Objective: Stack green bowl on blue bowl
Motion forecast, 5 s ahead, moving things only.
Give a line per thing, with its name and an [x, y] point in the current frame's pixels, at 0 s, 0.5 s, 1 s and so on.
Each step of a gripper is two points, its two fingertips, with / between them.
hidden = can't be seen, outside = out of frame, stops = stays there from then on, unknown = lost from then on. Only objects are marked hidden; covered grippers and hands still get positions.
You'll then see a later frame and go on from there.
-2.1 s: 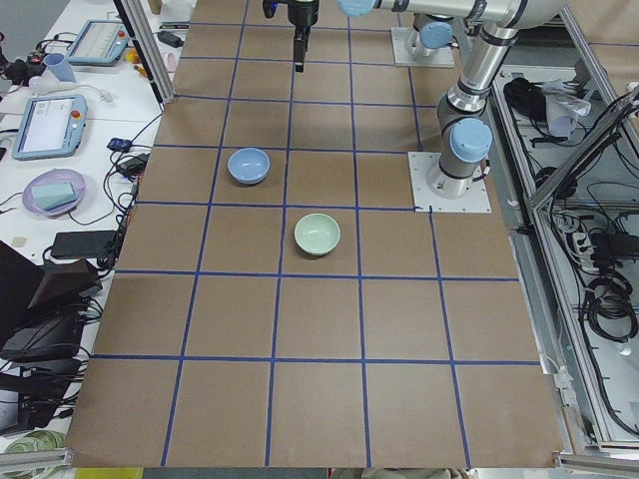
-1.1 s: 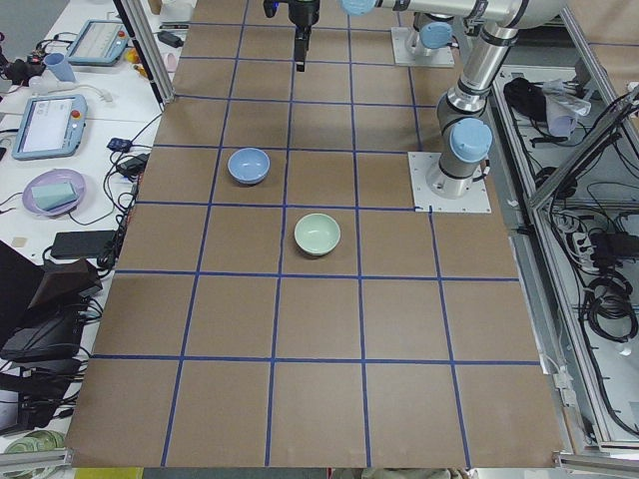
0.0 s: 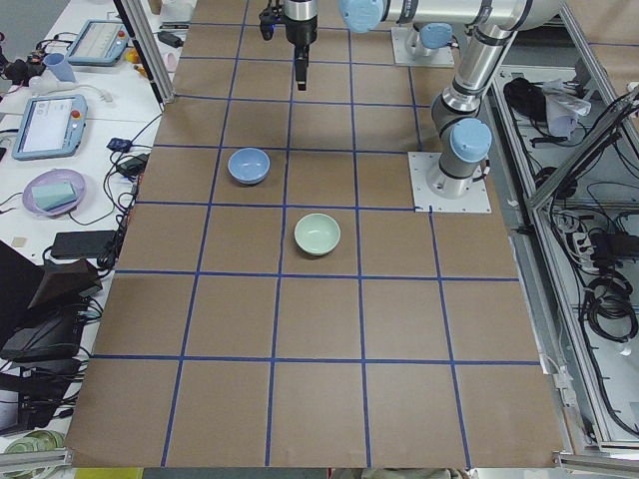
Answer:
robot's left gripper: [302, 93]/[303, 72] [303, 138]/[304, 114] [304, 191]/[307, 165] [311, 227]/[314, 200] [313, 245]/[317, 218] [316, 254]/[319, 227] [317, 259]/[320, 232] [317, 263]/[319, 236] [317, 267]/[319, 240] [318, 267]/[320, 243] [321, 259]/[322, 249]

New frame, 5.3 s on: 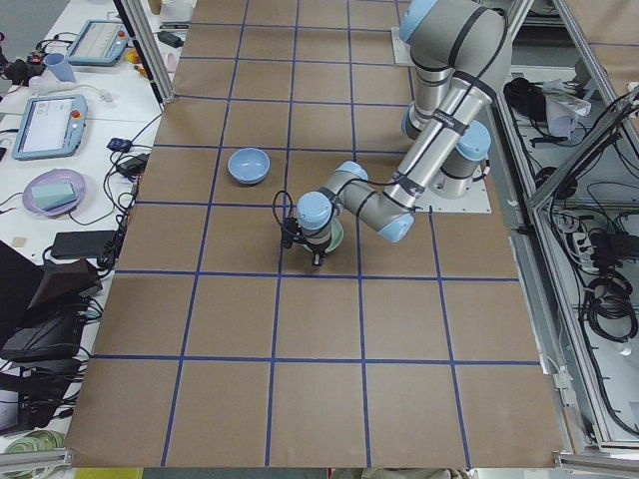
green bowl: [321, 235] [320, 233] [315, 227] [302, 213] [289, 199] [271, 175] [257, 158] [252, 158] [247, 159] stops
robot's left gripper: [321, 257]/[322, 252] [320, 256]/[321, 251] [318, 251]/[318, 248] [313, 244]/[313, 241] [291, 226]/[292, 223] [270, 193]/[270, 190] [252, 174]/[252, 171] [248, 174]/[248, 171] [244, 173]/[244, 170] [244, 174]/[244, 171] [246, 178]/[244, 167]

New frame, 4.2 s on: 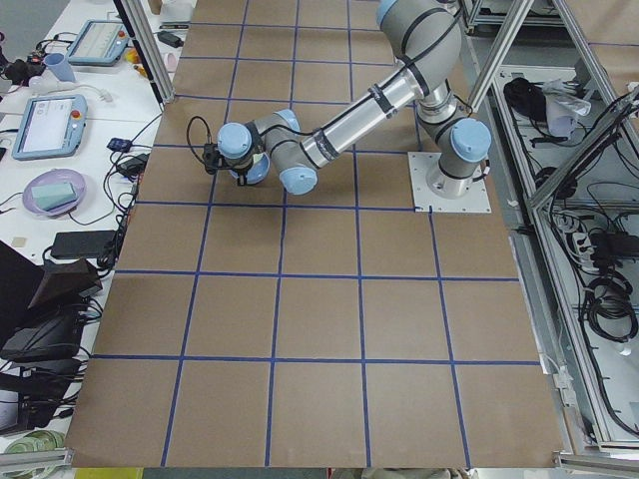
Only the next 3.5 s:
robot's left gripper: [244, 173]/[244, 171] [244, 174]/[244, 171] [246, 181]/[244, 163] [246, 177]/[244, 151] [259, 139]/[259, 115] [282, 99]/[283, 78] [298, 76]/[298, 56] [298, 72]/[300, 53]

